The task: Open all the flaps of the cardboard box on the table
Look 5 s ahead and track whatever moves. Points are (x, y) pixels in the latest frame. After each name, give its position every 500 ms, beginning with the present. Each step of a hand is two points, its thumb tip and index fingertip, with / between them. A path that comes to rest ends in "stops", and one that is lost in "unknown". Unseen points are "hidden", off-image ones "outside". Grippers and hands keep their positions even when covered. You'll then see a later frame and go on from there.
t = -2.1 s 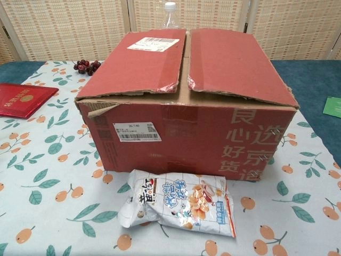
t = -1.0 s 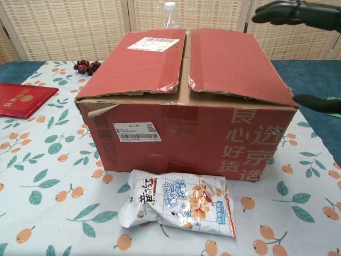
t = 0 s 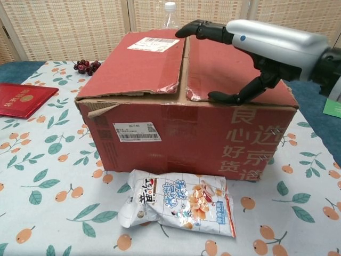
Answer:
left robot hand: outside outside outside outside outside (0, 113)/(12, 59) (41, 102)/(58, 53) (90, 96)/(101, 52) (121, 101)/(129, 60) (133, 98)/(139, 57) (139, 91)/(145, 49)
right robot hand: (208, 95)/(175, 35) (211, 98)/(176, 37) (213, 85)/(183, 23) (218, 63)/(194, 0) outside outside outside outside outside outside outside

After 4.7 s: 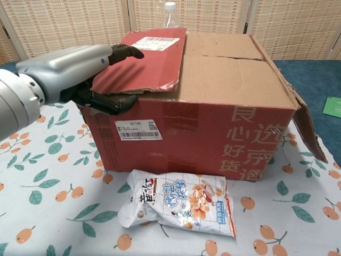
red cardboard box: (191, 104) (190, 104) (190, 103) (188, 102) (183, 100) (187, 105) (188, 106) (188, 106) (188, 106) (188, 106) (188, 101)
left robot hand: (137, 97)/(143, 57) (141, 88)/(146, 44) (133, 69)/(137, 22) (102, 34)/(99, 0) (52, 4)/(42, 0) outside outside outside outside outside outside
right robot hand: outside outside outside outside outside outside (331, 55)/(304, 0) (277, 53)/(247, 7) (242, 63)/(213, 25) (228, 61)/(203, 30) outside

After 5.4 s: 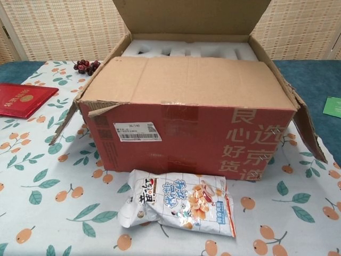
red cardboard box: (188, 96) (188, 96) (188, 96) (188, 96) (188, 96) (188, 96) (188, 96) (188, 95) (188, 92) (186, 88) (187, 103)
right robot hand: outside outside outside outside (249, 19)/(234, 0) (242, 37)/(226, 12) (234, 52)/(216, 24) (238, 33)/(217, 11) outside outside (309, 10)/(314, 0)

